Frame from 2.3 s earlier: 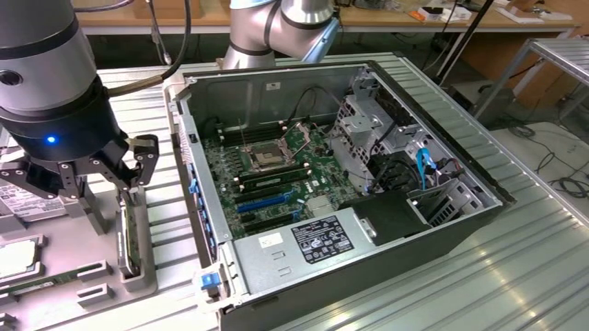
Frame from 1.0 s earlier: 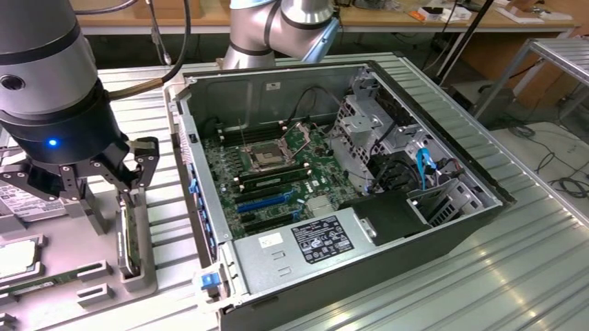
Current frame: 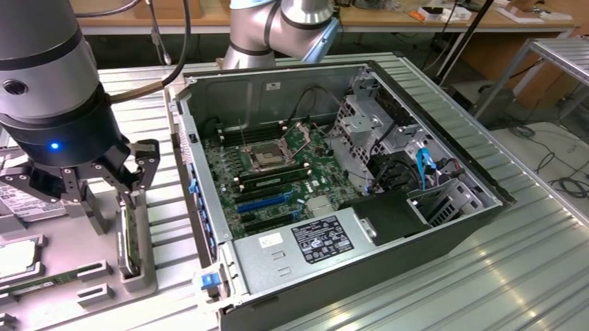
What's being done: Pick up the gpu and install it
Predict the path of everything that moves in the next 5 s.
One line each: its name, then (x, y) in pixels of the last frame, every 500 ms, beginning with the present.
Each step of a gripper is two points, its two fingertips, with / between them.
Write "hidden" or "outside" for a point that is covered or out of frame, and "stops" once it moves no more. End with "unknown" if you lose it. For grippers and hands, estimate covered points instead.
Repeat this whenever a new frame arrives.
gripper: (132, 203)/(97, 209) (133, 206)/(99, 213) (136, 212)/(102, 218) (137, 214)/(104, 220) (137, 215)/(104, 221) stops

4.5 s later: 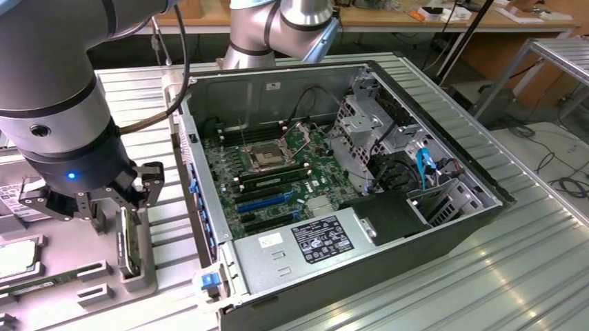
gripper: (138, 219)/(106, 225) (139, 219)/(106, 226) (139, 220)/(106, 226) (139, 220)/(107, 226) (139, 222)/(107, 228) (139, 224)/(107, 230) (139, 226)/(107, 232) (139, 227)/(108, 233) stops

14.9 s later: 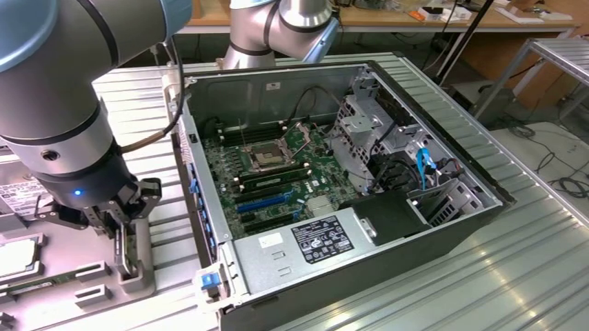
graphics card: (125, 235) (123, 234) (122, 232) (121, 230) (119, 228) (117, 225) (116, 224) (115, 223) (114, 221) (113, 219) (111, 216)
gripper: (130, 229)/(117, 232) (129, 227)/(115, 230) (128, 225)/(114, 227) (126, 222)/(112, 225) (124, 218)/(109, 220) (122, 215)/(107, 218) (122, 215)/(107, 218) (122, 215)/(107, 218) (121, 213)/(106, 215) (119, 209)/(104, 211) (118, 206)/(102, 208)

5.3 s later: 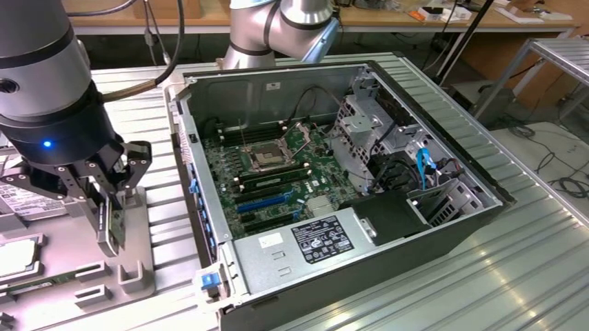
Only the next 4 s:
graphics card: (110, 214) (110, 213) (109, 213) (109, 212) (107, 209) (106, 208) stops
gripper: (117, 204)/(101, 206) (116, 202)/(101, 205) (116, 202)/(100, 205) (116, 202)/(100, 204) (114, 198)/(98, 201) (113, 196)/(97, 198) stops

